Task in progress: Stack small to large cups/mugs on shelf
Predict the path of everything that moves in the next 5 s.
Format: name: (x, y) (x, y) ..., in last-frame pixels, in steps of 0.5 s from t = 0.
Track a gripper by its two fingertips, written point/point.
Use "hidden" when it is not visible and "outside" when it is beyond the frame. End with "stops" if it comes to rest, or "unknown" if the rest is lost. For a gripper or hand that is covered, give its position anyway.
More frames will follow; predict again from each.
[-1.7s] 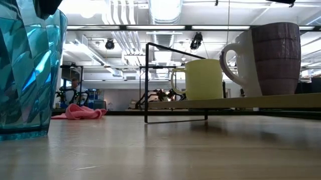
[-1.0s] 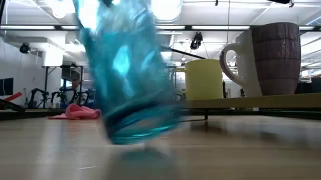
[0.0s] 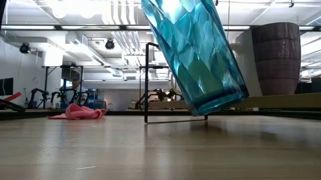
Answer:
blue faceted tumbler: (195, 48) (217, 50) (240, 53) (230, 50) (232, 49) (229, 50) (227, 52) (226, 53) (235, 56) (244, 58) (257, 55)
purple and white mug: (264, 60) (264, 60) (264, 60) (264, 60) (264, 60) (263, 60) (262, 60) (263, 60) (267, 59) (270, 58) (273, 57)
robot's right gripper: outside outside outside outside outside (266, 12)/(266, 12) (263, 25)/(263, 25) (257, 36)/(257, 36) (261, 35)/(261, 35) (286, 24)/(286, 24) (299, 12)/(299, 12)

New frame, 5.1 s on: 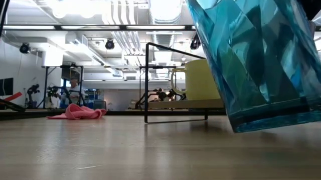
blue faceted tumbler: (260, 54) (278, 65) (285, 65) (278, 66) (268, 67) (267, 67) (267, 67) (267, 67) (267, 67) (266, 67) (274, 56)
purple and white mug: (273, 57) (257, 60) (257, 60) hidden hidden hidden hidden hidden hidden hidden hidden
robot's right gripper: (300, 11)/(300, 11) outside outside outside outside outside outside outside outside outside outside

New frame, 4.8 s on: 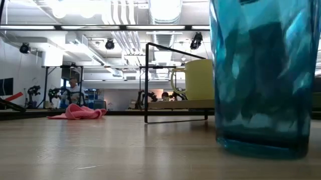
blue faceted tumbler: (265, 66) (288, 42) (310, 17) hidden hidden hidden (319, 12) hidden hidden hidden hidden

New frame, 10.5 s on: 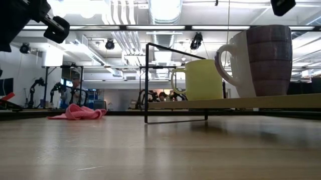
robot's right gripper: outside outside outside outside outside outside/(286, 3) stops

